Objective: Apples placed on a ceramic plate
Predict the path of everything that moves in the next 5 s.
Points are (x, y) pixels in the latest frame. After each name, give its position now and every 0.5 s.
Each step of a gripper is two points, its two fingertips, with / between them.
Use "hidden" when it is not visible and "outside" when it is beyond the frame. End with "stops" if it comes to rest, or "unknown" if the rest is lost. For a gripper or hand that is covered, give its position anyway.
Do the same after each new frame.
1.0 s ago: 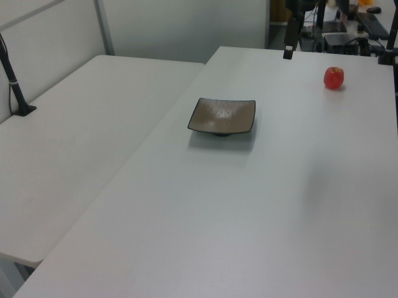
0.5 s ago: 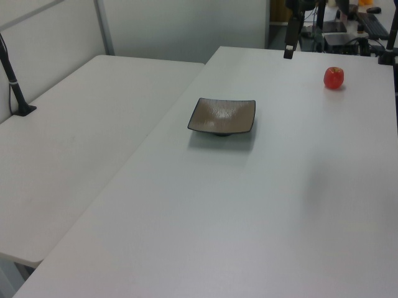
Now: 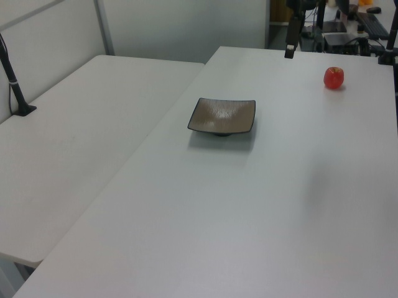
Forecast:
red apple: (334, 78) (334, 78) (334, 78) (334, 78) (334, 78) (334, 78) (334, 78) (334, 78) (335, 78) (335, 76) (335, 55)
robot gripper: (289, 57)/(289, 42) (290, 56)/(290, 40) (301, 43)/(299, 30) (315, 34)/(311, 22) (326, 36)/(319, 25) (328, 48)/(319, 36) (329, 68)/(320, 55) (334, 82)/(323, 69) (339, 85)/(328, 73) (338, 82)/(328, 71) (339, 61)/(329, 50)

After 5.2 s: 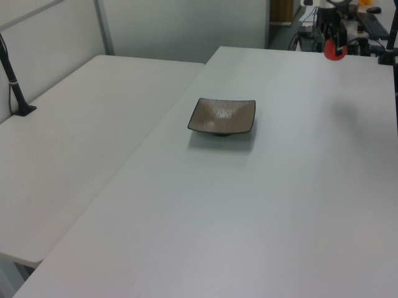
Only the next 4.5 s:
red apple: (335, 48) (329, 41) (306, 46) (258, 71) (234, 96) (227, 111) (223, 115) stops
robot gripper: (339, 55)/(329, 43) (331, 46)/(323, 35) (306, 51)/(301, 39) (254, 76)/(256, 62) (230, 102)/(233, 88) (226, 117)/(230, 102) (223, 117)/(227, 101) (228, 91)/(232, 75) (258, 53)/(260, 39) (293, 37)/(293, 24)

